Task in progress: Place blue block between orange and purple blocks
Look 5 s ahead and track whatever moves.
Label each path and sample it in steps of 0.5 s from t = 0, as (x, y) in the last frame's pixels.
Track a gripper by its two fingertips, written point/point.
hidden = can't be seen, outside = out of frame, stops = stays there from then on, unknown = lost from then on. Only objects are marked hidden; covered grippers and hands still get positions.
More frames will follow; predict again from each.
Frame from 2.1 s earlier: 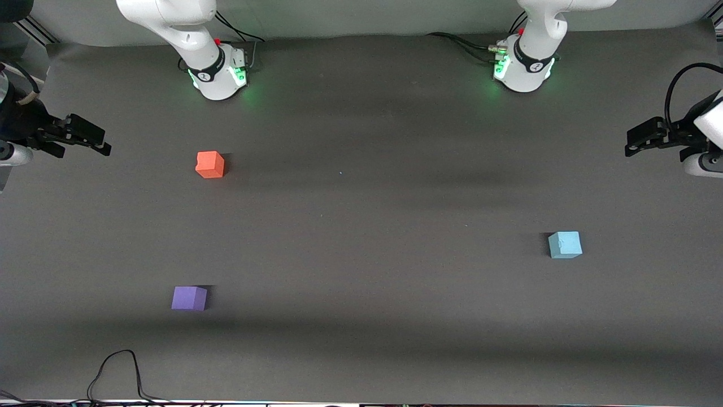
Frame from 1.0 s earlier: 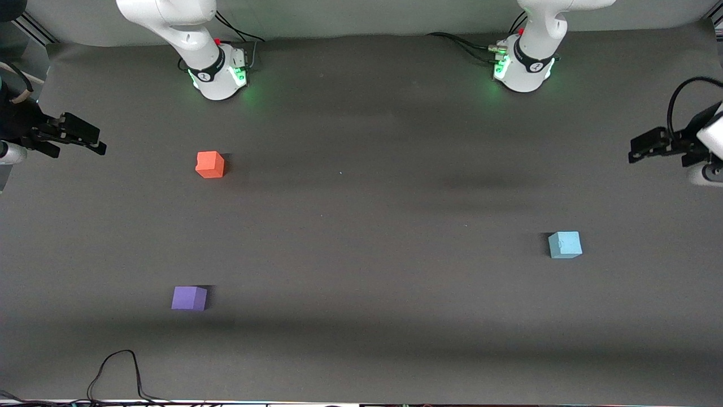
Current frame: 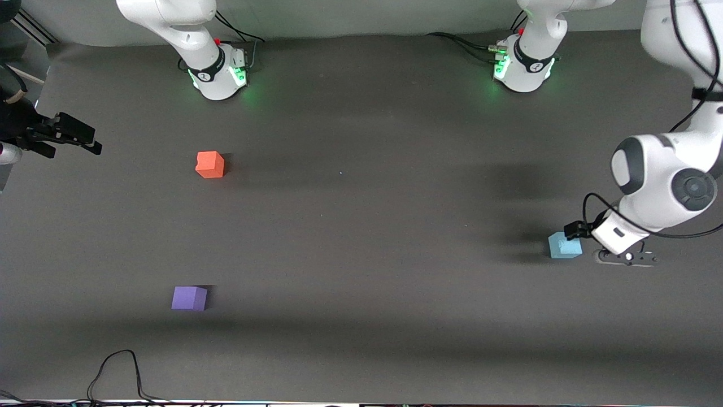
light blue block: (565, 244) (565, 244) (567, 244) (581, 239) (559, 211) (478, 197) hidden (346, 201) (346, 201) hidden (346, 201)
robot's left gripper: (569, 238)/(604, 240) (554, 246)/(586, 248) (558, 247)/(578, 248) (578, 243)/(598, 244) (562, 212)/(585, 214) (422, 187)/(444, 185) (340, 194)/(358, 193) (337, 202)/(353, 201) (332, 202)/(358, 200) (349, 218)/(382, 213) (493, 231)/(531, 227)
robot's right gripper: (56, 154)/(98, 151) (56, 154)/(99, 150) (56, 153)/(99, 150) (55, 152)/(97, 149) (53, 152)/(96, 149) (54, 152)/(96, 149) (54, 152)/(96, 149) (54, 152)/(96, 149) (54, 152)/(96, 149) (59, 152)/(100, 148) (130, 142)/(172, 135)

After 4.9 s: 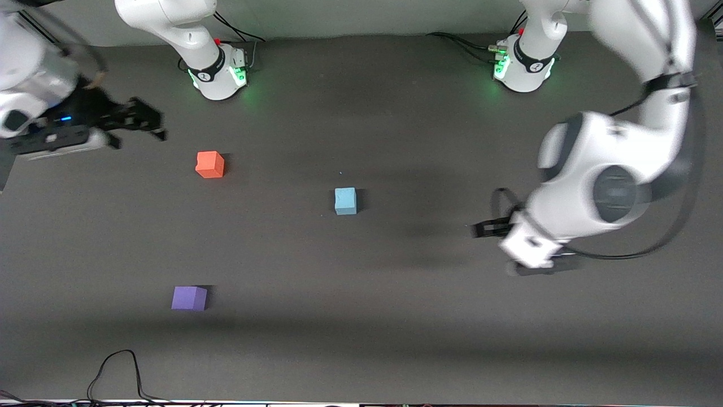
light blue block: (346, 201) (346, 201) (346, 201) (346, 201) (346, 201) (346, 201) (346, 201) (310, 196) (239, 185) (167, 175) (133, 188)
robot's left gripper: (477, 233)/(515, 228) (570, 209)/(612, 208) (612, 171)/(657, 173) (612, 168)/(659, 170) (617, 164)/(665, 167) stops
robot's right gripper: (117, 145)/(159, 138) (242, 107)/(286, 104) (299, 116)/(341, 114) (318, 166)/(350, 163) (322, 181)/(352, 179) (330, 198)/(359, 197) (335, 205)/(354, 205) (333, 204)/(351, 204) (274, 180)/(298, 181) (174, 174)/(199, 173) (109, 191)/(131, 190)

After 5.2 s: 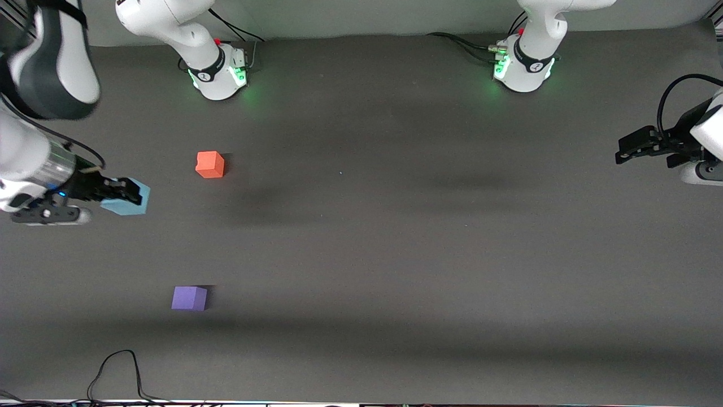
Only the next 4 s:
light blue block: (125, 197) (174, 215) (185, 219) (197, 222) stops
robot's right gripper: (120, 203)/(140, 202) (167, 219)/(185, 219) (183, 224)/(199, 223) (189, 225)/(204, 225) (191, 225)/(209, 225) (185, 225)/(212, 225) (171, 221)/(200, 217) (129, 209)/(163, 201) (112, 170)/(153, 161)

